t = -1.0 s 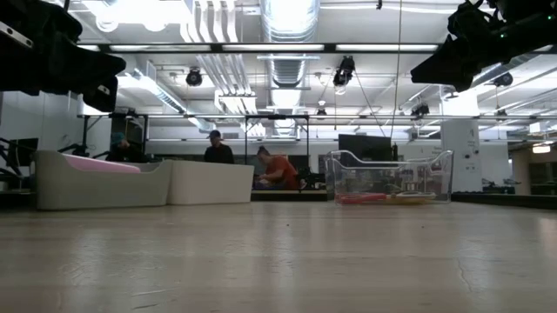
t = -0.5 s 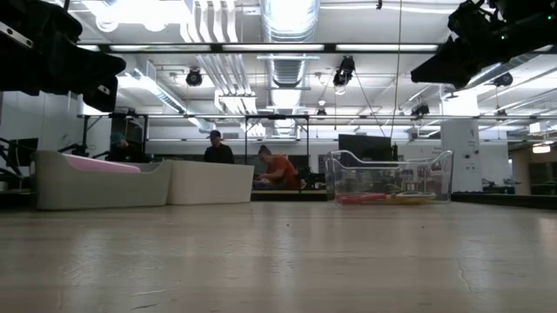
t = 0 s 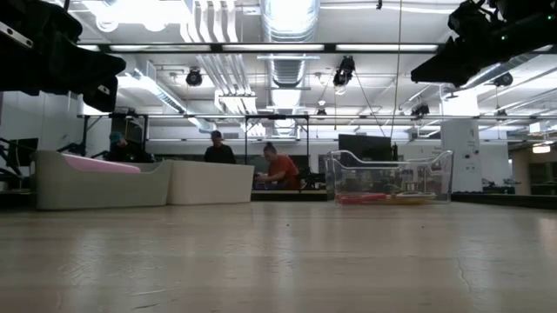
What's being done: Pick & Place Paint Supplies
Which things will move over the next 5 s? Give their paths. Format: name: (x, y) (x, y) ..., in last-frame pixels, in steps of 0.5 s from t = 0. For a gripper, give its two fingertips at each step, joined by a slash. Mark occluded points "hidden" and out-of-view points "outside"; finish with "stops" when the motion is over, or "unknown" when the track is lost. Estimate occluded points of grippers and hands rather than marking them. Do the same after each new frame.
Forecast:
robot's right gripper: (411, 74)/(411, 78) (426, 12)/(416, 24) (420, 2)/(411, 17) outside/(440, 3) outside outside (471, 11)/(457, 27) (470, 34)/(455, 47) (474, 51)/(459, 63) stops

